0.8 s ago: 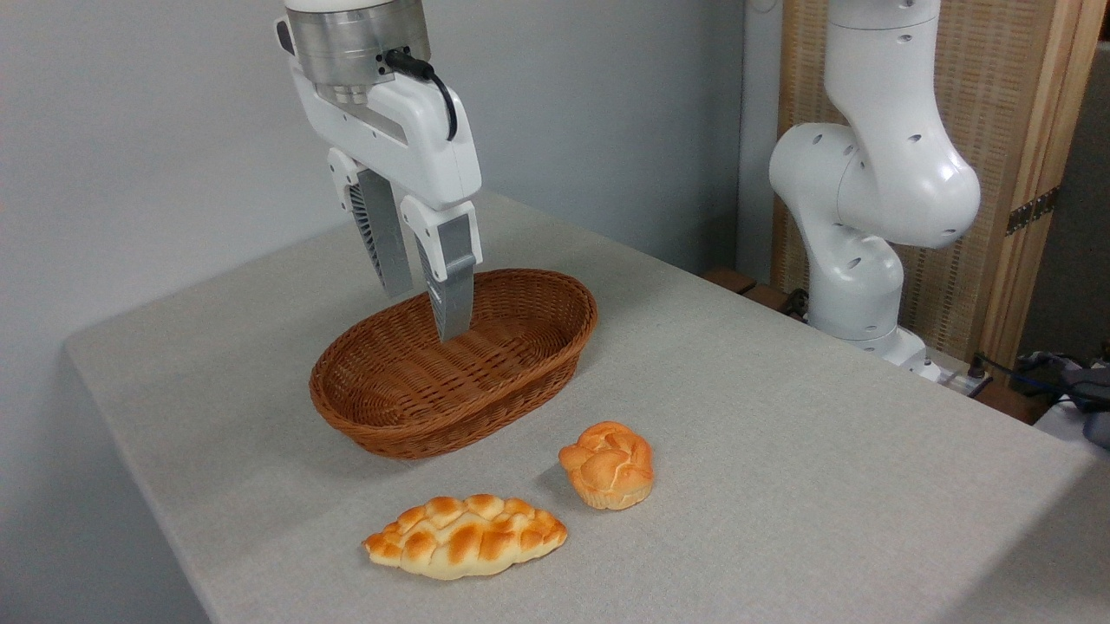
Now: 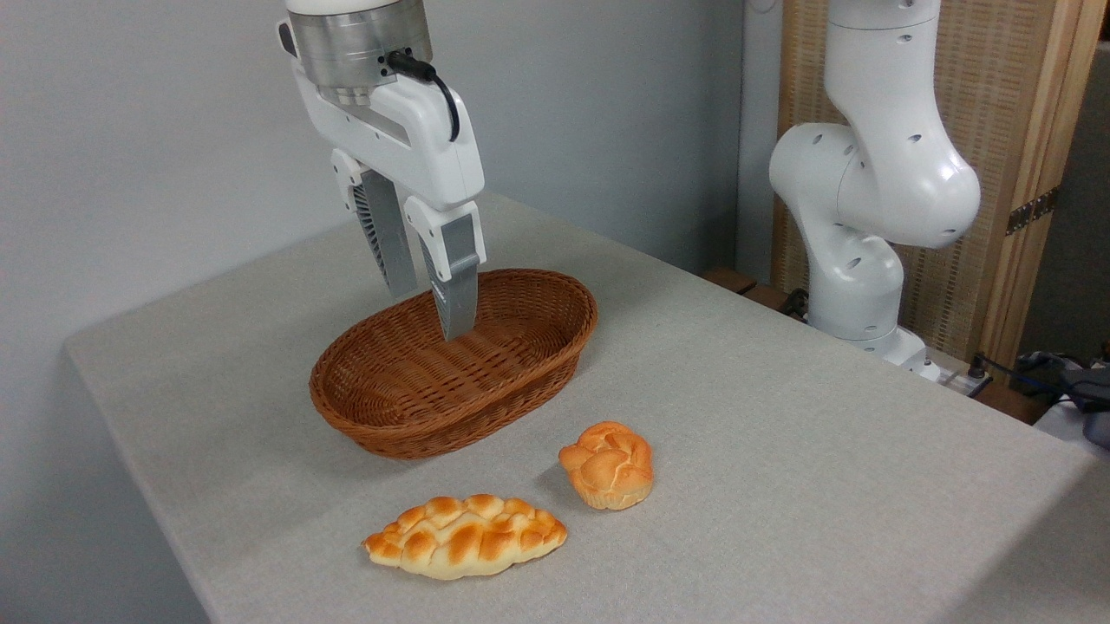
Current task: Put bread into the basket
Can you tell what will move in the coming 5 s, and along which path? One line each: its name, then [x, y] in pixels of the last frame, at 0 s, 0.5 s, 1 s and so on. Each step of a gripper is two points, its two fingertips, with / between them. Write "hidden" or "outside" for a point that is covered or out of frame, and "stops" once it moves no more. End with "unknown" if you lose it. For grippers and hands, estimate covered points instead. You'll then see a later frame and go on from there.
long braided bread: [465, 536] [465, 536] [465, 536] [465, 536] [464, 536] [459, 518] [447, 468] [420, 383] [397, 348] [401, 357] [407, 367]
robot gripper: [402, 295]/[458, 336] [397, 366]/[435, 416] [444, 445]/[466, 503] [469, 503]/[478, 566] [464, 522]/[469, 580] [457, 504]/[464, 552] [442, 452]/[454, 494] [411, 369]/[432, 404] [388, 336]/[413, 364] [395, 348]/[421, 378] [401, 328]/[440, 360]

